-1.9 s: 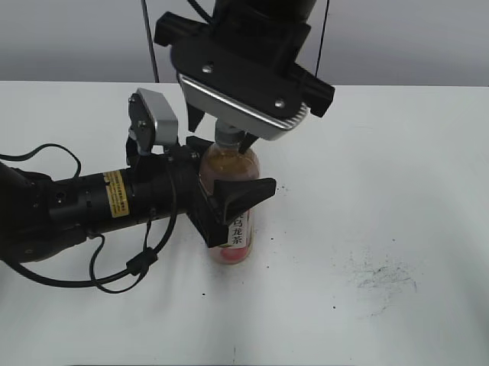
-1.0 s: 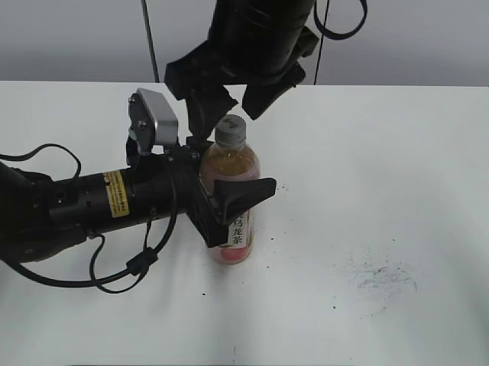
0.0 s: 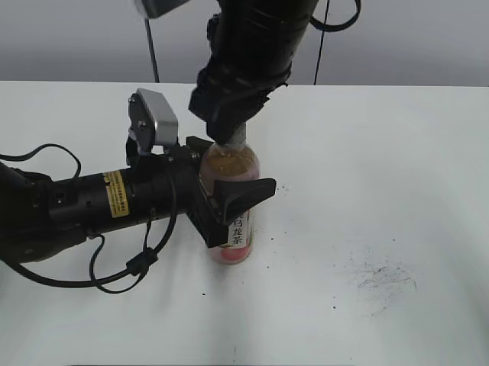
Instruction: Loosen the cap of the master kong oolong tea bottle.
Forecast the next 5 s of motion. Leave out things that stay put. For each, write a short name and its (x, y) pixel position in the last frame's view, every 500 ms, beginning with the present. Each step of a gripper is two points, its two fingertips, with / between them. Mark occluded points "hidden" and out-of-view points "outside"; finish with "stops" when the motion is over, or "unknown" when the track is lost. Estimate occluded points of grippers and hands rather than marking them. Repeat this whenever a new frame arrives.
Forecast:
robot's right gripper: (221, 137)/(232, 121) (233, 143)/(213, 125) (238, 135)/(210, 132) (254, 146)/(215, 108) (214, 144)/(243, 114) (208, 134)/(248, 124) (216, 138)/(239, 130) (231, 146)/(223, 125) (238, 138)/(211, 135) (237, 133)/(211, 136) (238, 138)/(200, 135)

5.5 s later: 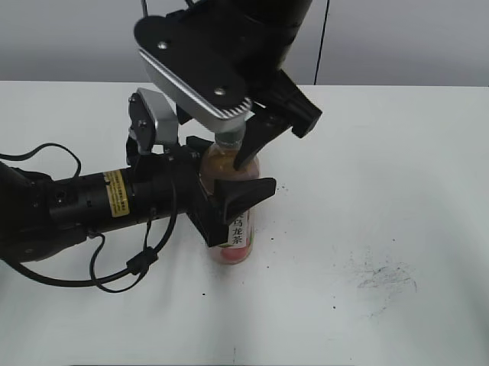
white bottle cap: (231, 130) (231, 130) (231, 130) (231, 130) (231, 130) (231, 130) (231, 130) (231, 127) (231, 127) (244, 110) (260, 88)
robot's right gripper: (237, 158)/(188, 119) (219, 152)/(237, 114) (210, 139)/(246, 126) (213, 138)/(244, 127) (218, 138)/(238, 127) (231, 143)/(227, 122) (242, 139)/(216, 127) (241, 130)/(215, 133) (238, 127)/(216, 135) (234, 119)/(212, 127) (271, 93)/(246, 96)

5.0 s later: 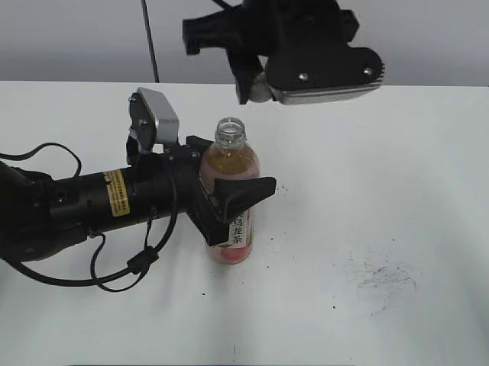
white bottle cap: (260, 88) (340, 105) (366, 200) (373, 232) (368, 241) (360, 247) stops
robot's left gripper: (254, 160)/(271, 183) (254, 160)/(271, 183) (254, 160)/(271, 183) (254, 159)/(270, 183) (254, 159)/(270, 183) (252, 155)/(272, 183) (238, 135)/(259, 162) (237, 123)/(259, 152) (232, 84)/(256, 115) (208, 6)/(240, 44) outside/(125, 0)
robot's right gripper: (271, 93)/(246, 96) (350, 124)/(335, 108) (354, 207)/(361, 197) (363, 245)/(374, 237) (354, 248)/(382, 234) stops

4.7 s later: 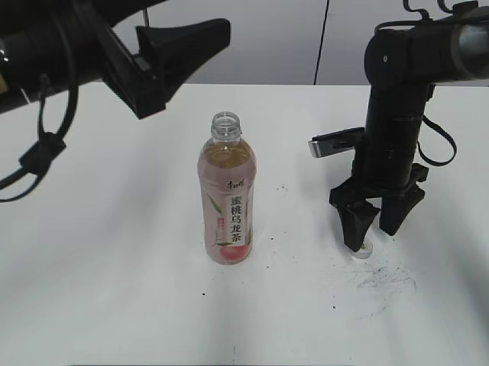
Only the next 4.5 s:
robot's left gripper: outside/(217, 25) outside/(49, 31) outside outside stops
robot's right gripper: (353, 248)/(382, 235) (353, 238)/(384, 226) (374, 184)/(410, 171) outside outside stops

